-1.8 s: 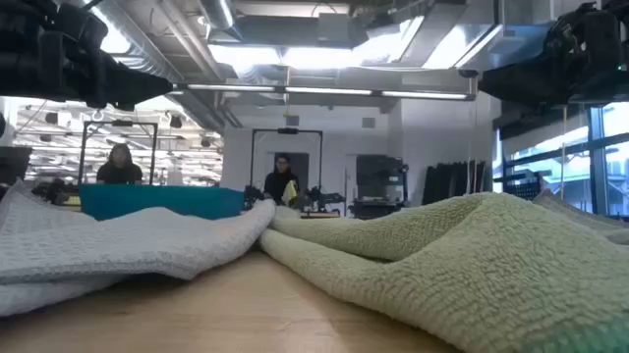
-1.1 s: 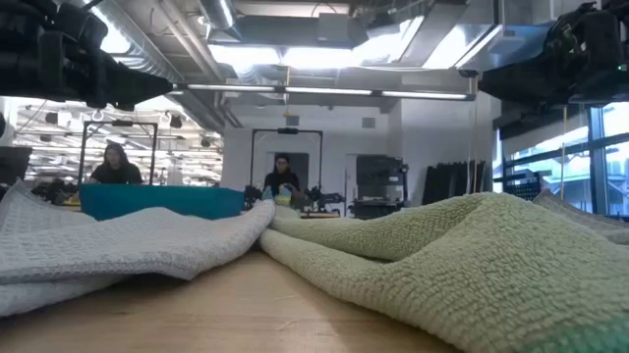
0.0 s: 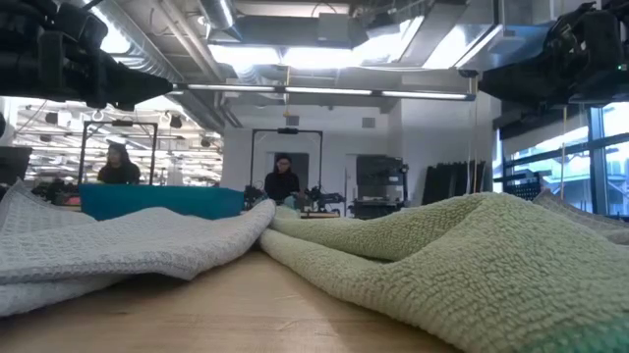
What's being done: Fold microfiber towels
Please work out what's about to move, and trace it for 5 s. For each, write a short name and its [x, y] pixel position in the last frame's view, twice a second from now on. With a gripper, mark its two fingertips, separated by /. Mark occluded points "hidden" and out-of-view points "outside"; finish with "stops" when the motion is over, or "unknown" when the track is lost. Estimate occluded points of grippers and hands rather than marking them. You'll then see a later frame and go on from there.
robot's left gripper: [172, 88]/[168, 86] [172, 85]/[168, 83] outside [190, 93]/[190, 87] [281, 83]/[283, 79] [336, 91]/[341, 86] [340, 121]/[344, 117] [345, 117]/[348, 112] stops
robot's right gripper: [482, 78]/[477, 86] [480, 75]/[476, 87] [479, 70]/[476, 79] [477, 57]/[477, 62] [438, 104]/[439, 102] [439, 174]/[429, 169] [419, 210]/[405, 203] [423, 222]/[410, 217] [428, 231]/[412, 227] [427, 206]/[426, 206] [442, 190]/[441, 190]

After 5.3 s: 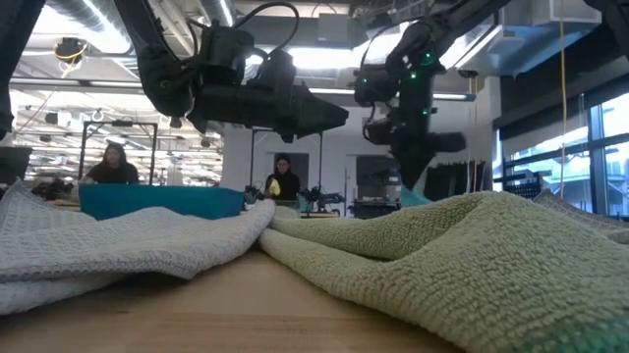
teal microfiber towel: [425, 209] [449, 207] [478, 199] [497, 193] [497, 194] [499, 181] [515, 172] [547, 193] [550, 198] stops
robot's left gripper: [345, 121]/[348, 116] [345, 124]/[348, 118] [346, 123]/[349, 117] [347, 123]/[349, 117] [368, 102]/[367, 91] [379, 102]/[380, 91] [381, 94]/[378, 81] [418, 100]/[418, 94] [457, 199]/[460, 208] [441, 219]/[443, 231] [442, 228]/[444, 242]
robot's right gripper: [411, 191]/[411, 191] [443, 186]/[443, 186] [508, 167]/[508, 168] [517, 159]/[517, 160] [508, 164]/[507, 164] [504, 136]/[504, 136] [535, 123]/[535, 123] [580, 164]/[579, 164] [569, 167]/[568, 167] [567, 167]/[567, 167] [558, 170]/[558, 170]

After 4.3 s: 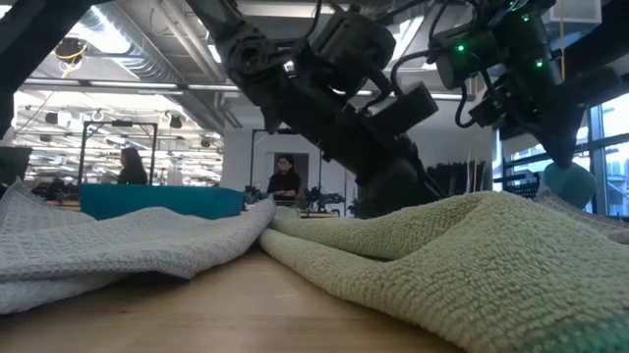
teal microfiber towel: [550, 198] [550, 198] [549, 199] [548, 199] [548, 199] [546, 199] [536, 197] [482, 194] [476, 203] [455, 202] [441, 204]
robot's left gripper: [447, 206]/[451, 218] [441, 222]/[443, 236] [444, 230]/[445, 242] [443, 233]/[444, 243] [433, 229]/[434, 230] [401, 210]/[401, 210] [363, 228]/[363, 228] [359, 155]/[359, 155] [370, 176]/[370, 176] [374, 167]/[374, 167] [387, 181]/[387, 181]
robot's right gripper: [569, 167]/[568, 167] [558, 170]/[558, 170] [559, 170]/[558, 170] [557, 170]/[557, 170] [558, 170]/[557, 170] [557, 171]/[556, 171] [595, 163]/[594, 163] [573, 169]/[572, 169] [537, 173]/[536, 173] [518, 188]/[517, 188] [517, 193]/[516, 192]

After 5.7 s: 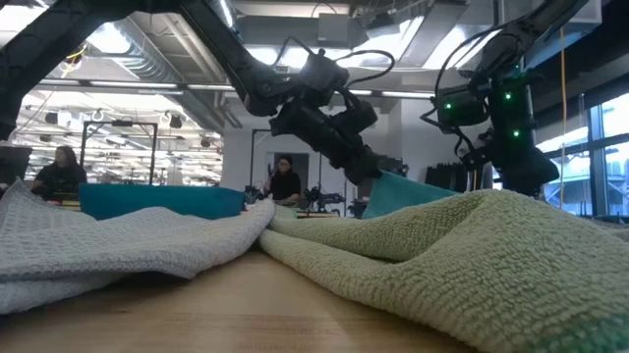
robot's left gripper: [381, 175]/[381, 175] [382, 178]/[385, 180] [379, 160]/[383, 163] [384, 188]/[383, 192] [386, 204]/[384, 211] [396, 181]/[398, 186] [374, 106]/[379, 106] [362, 116]/[367, 116] [364, 120]/[368, 120] [363, 126]/[367, 126] [364, 126]/[367, 126]
robot's right gripper: [521, 207]/[521, 206] [520, 209]/[519, 207] [526, 202]/[523, 195] [535, 193]/[527, 197] [537, 204]/[524, 201] [511, 194]/[506, 192] [529, 221]/[533, 221] [549, 208]/[560, 207] [568, 219]/[575, 213] [589, 245]/[588, 231] [583, 243]/[583, 230]

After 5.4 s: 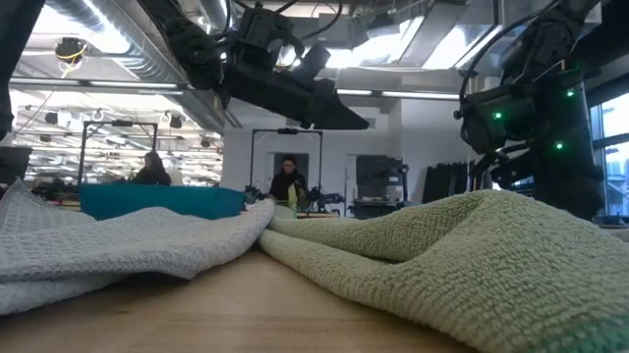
teal microfiber towel: hidden hidden [462, 211] hidden hidden hidden [401, 221] stops
robot's right gripper: [578, 241]/[578, 234] [546, 202]/[546, 202] [483, 194]/[483, 193] [411, 197]/[411, 197] [377, 203]/[377, 203] [373, 212]/[373, 211] [372, 215]/[371, 210] [391, 213]/[393, 206] [398, 227]/[399, 218] [395, 228]/[396, 222] [401, 232]/[402, 224]

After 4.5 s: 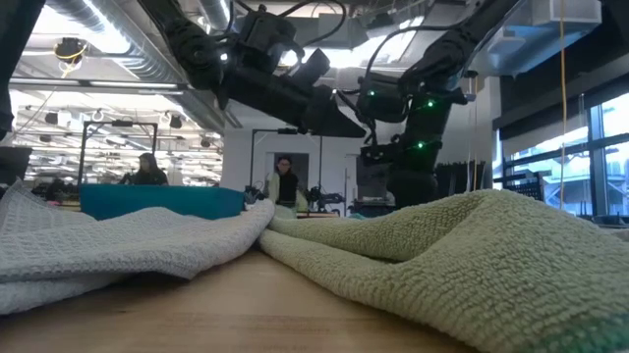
robot's right gripper: [395, 228]/[396, 222] [401, 232]/[402, 224] [396, 228]/[396, 225] [399, 212]/[399, 211] [411, 193]/[410, 193] [419, 233]/[417, 231] [384, 199]/[383, 189] [435, 218]/[425, 210] [464, 237]/[447, 223] [450, 235]/[434, 221] [447, 235]/[436, 224]

